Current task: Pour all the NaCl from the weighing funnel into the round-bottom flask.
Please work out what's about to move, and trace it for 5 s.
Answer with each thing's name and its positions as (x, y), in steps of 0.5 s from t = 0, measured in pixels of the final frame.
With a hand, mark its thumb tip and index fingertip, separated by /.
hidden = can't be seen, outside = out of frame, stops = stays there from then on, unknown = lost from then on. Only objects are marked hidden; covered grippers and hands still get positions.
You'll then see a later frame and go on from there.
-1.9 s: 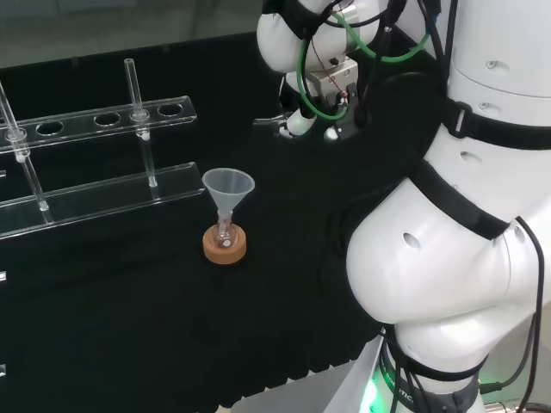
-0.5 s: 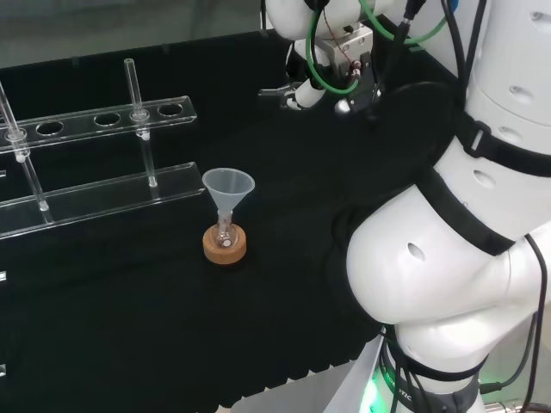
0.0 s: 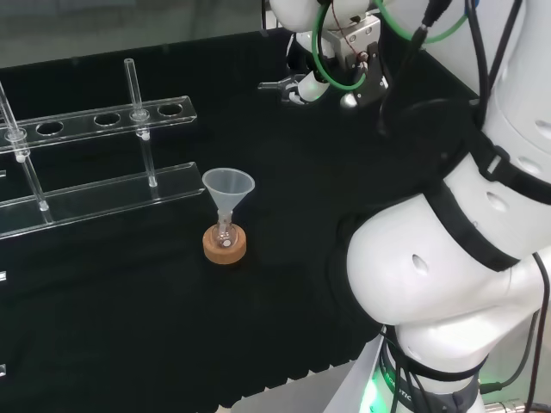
glass weighing funnel: (282, 85) (282, 102) (271, 123) (263, 135) (259, 141) (255, 147) (254, 152) stops
robot hand: (289, 97)/(294, 74) (289, 114)/(293, 91) (281, 134)/(280, 110) (275, 145)/(272, 121) (271, 151)/(267, 127) (266, 157)/(261, 134) (265, 162)/(259, 138) (266, 163)/(259, 139) stops

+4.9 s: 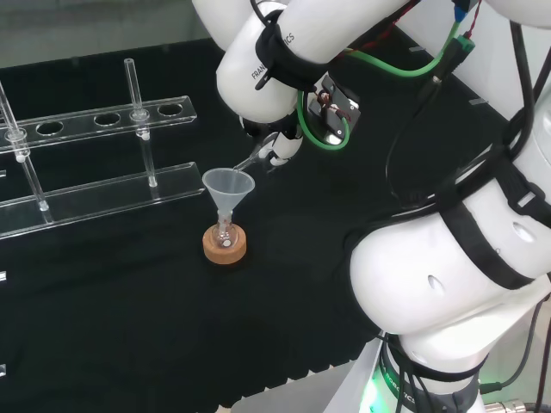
robot hand: (270, 163)/(261, 139) (270, 160)/(261, 138) (269, 157)/(259, 135) (269, 157)/(258, 135) (269, 157)/(257, 136) (268, 156)/(256, 136) (267, 155)/(254, 136) (266, 153)/(251, 135) (266, 154)/(251, 136) stops

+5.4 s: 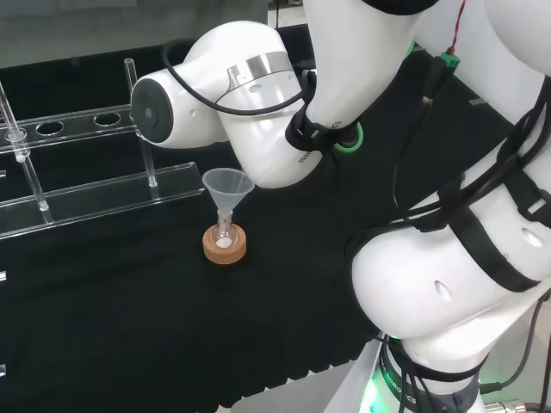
robot hand: (264, 154)/(247, 139) (261, 153)/(243, 140) (258, 153)/(239, 141) (254, 153)/(234, 143) (251, 154)/(230, 145) (247, 155)/(227, 147) (245, 157)/(223, 151) (245, 160)/(223, 154) (241, 158)/(220, 152) (241, 153)/(221, 145) (246, 147)/(227, 136)

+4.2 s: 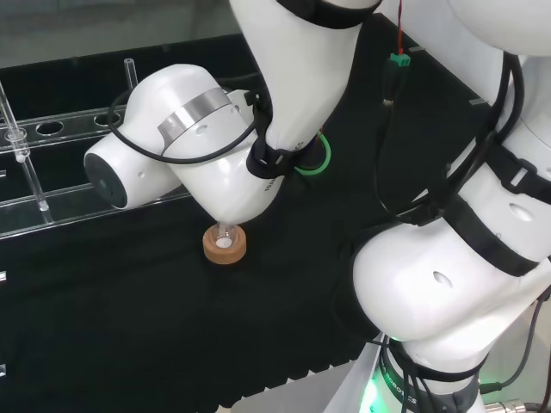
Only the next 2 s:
robot hand: (238, 157)/(217, 151) (243, 151)/(223, 142) (248, 145)/(230, 133) (253, 139)/(238, 123) (256, 132)/(242, 113)

